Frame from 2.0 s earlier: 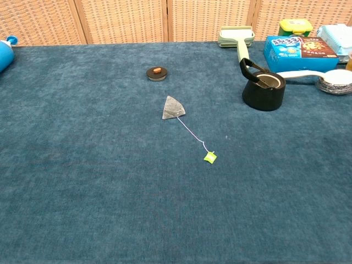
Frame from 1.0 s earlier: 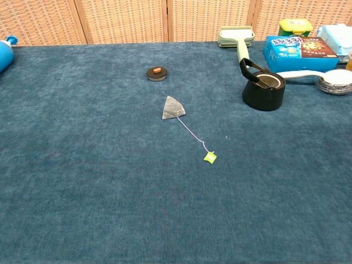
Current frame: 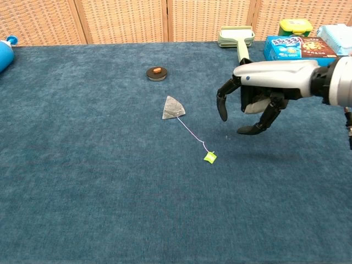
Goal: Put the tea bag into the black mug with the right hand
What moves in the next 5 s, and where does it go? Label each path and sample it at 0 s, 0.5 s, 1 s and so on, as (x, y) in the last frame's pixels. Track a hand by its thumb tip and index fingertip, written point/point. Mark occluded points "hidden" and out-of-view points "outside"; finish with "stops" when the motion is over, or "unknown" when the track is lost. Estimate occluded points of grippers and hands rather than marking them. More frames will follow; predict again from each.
pyramid tea bag with green tag: (173, 109) (173, 109) (173, 109) (173, 109) (173, 109) (173, 109) (173, 109) (173, 109) (173, 109) (174, 112) (199, 113)
right robot hand: (238, 131)/(224, 120) (233, 149)/(221, 139) (225, 158)/(215, 147) (222, 161)/(212, 151) (217, 161)/(210, 153) (215, 163)/(208, 154) (212, 165)/(203, 156) (206, 165)/(199, 156) (209, 150)/(202, 140) (224, 107)/(219, 97) (244, 63)/(240, 52)

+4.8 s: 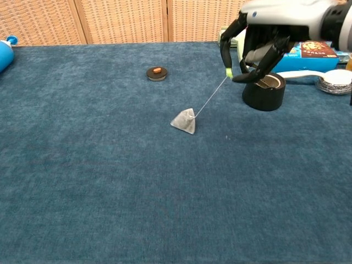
pyramid tea bag with green tag: (185, 122) (220, 101) (262, 86) (276, 66) (267, 62) (257, 65) (268, 79) (265, 80) stops
right robot hand: (233, 80)/(229, 69) (260, 37)/(257, 25) outside outside outside outside (297, 13)/(299, 3) (294, 30)/(296, 20) (316, 62)/(316, 53) (331, 79)/(317, 63) (323, 81)/(297, 61)

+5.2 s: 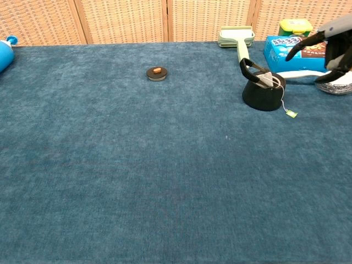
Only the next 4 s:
right robot hand: (315, 81)/(287, 60) (300, 92)/(273, 74) (295, 100)/(270, 79) (286, 102)/(261, 81) (296, 96)/(269, 77) (315, 59)/(292, 44) (338, 2)/(325, 0) outside outside

